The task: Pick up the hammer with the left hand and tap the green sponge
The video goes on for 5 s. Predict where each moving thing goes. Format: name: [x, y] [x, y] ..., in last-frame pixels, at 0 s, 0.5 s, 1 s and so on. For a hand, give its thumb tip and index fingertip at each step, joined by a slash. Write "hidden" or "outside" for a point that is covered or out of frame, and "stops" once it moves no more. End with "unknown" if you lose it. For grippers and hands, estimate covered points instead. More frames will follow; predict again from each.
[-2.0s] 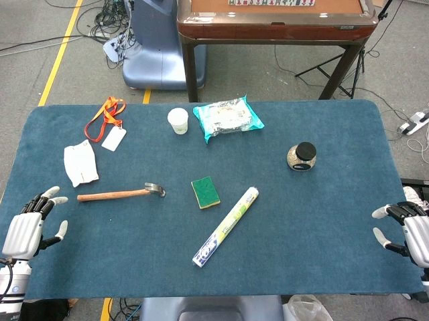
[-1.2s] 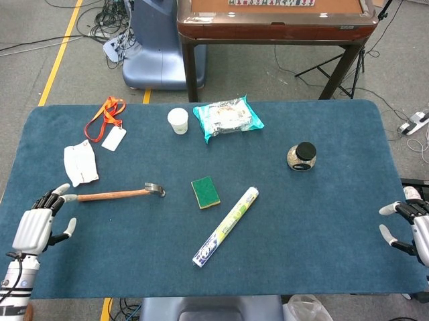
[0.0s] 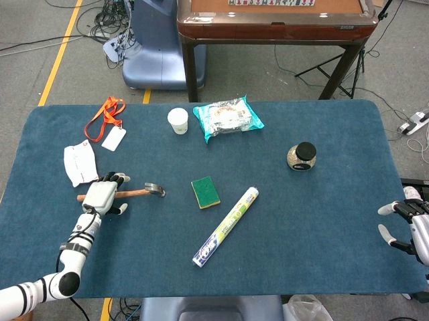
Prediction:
hammer with wooden handle: [124, 194] [124, 194] [124, 194] [124, 194] [124, 194] [124, 195] [123, 194] [122, 193] [125, 193] [133, 191] [144, 190]
left robot hand: [126, 205]/[129, 179] [129, 204]/[133, 180] [132, 204]/[136, 183] [134, 201]/[139, 184] [134, 200]/[138, 187] [133, 199]/[135, 189] [132, 197]/[135, 189] [133, 196]/[136, 188] [138, 195]/[140, 187] [146, 193]/[149, 186] [155, 193]/[160, 186]

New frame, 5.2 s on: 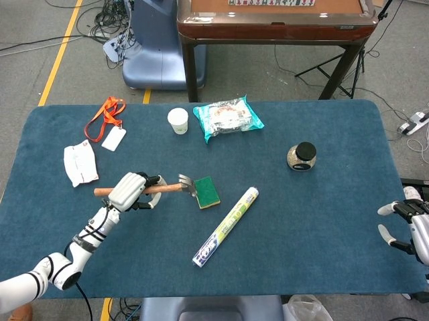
hammer with wooden handle: [149, 189] [155, 187] [160, 184] [164, 182] [167, 182] [166, 183] [155, 186] [141, 190] [145, 186] stops
left robot hand: [160, 193]/[166, 186] [167, 192]/[173, 185] [173, 189]/[178, 183] [177, 187]/[182, 180] [180, 187]/[185, 180] [179, 188]/[184, 181] [168, 191]/[174, 184] [156, 194]/[160, 187] [151, 198]/[159, 171] [108, 199]/[109, 170] [67, 217]/[62, 189]

